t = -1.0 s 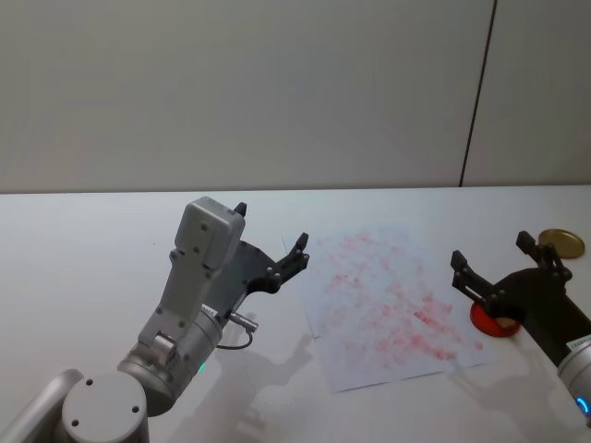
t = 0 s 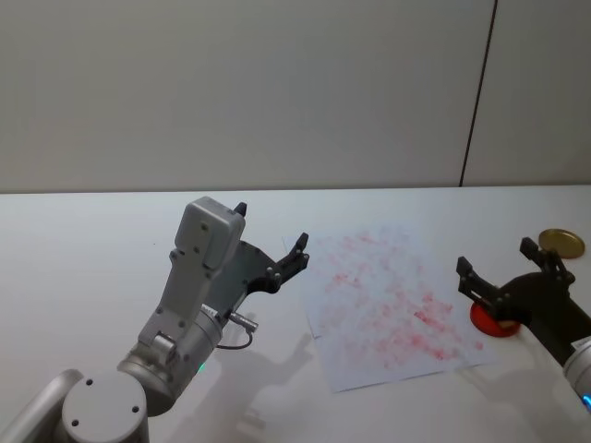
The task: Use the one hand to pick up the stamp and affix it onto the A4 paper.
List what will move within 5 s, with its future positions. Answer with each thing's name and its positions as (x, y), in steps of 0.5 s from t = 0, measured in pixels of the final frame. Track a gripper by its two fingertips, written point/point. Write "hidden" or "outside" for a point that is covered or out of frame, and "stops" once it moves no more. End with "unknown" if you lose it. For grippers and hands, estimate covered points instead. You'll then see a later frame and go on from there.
wooden block stamp: (501, 305) (501, 305) (501, 305) (500, 305) (500, 304) (488, 294) (449, 292) (420, 311) (410, 331) (407, 341) (411, 328)
robot's right gripper: (459, 266)/(518, 246) (472, 283)/(526, 263) (474, 304)/(524, 285) (478, 311)/(516, 296) (491, 308)/(506, 302) (483, 297)/(494, 292) (440, 295)/(450, 289) (410, 316)/(420, 309) (403, 338)/(412, 331) (400, 349)/(410, 342) (400, 346)/(410, 338)

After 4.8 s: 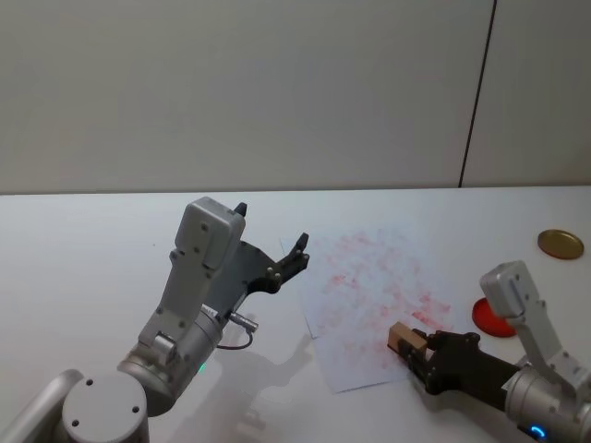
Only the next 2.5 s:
wooden block stamp: (406, 341) (417, 307) (453, 292) (482, 288) (499, 300) (506, 306)
robot's right gripper: (400, 350)/(409, 342) (411, 312)/(420, 306) (446, 283)/(456, 277) (479, 294)/(489, 287) (492, 304)/(503, 298) (487, 312)/(509, 300)

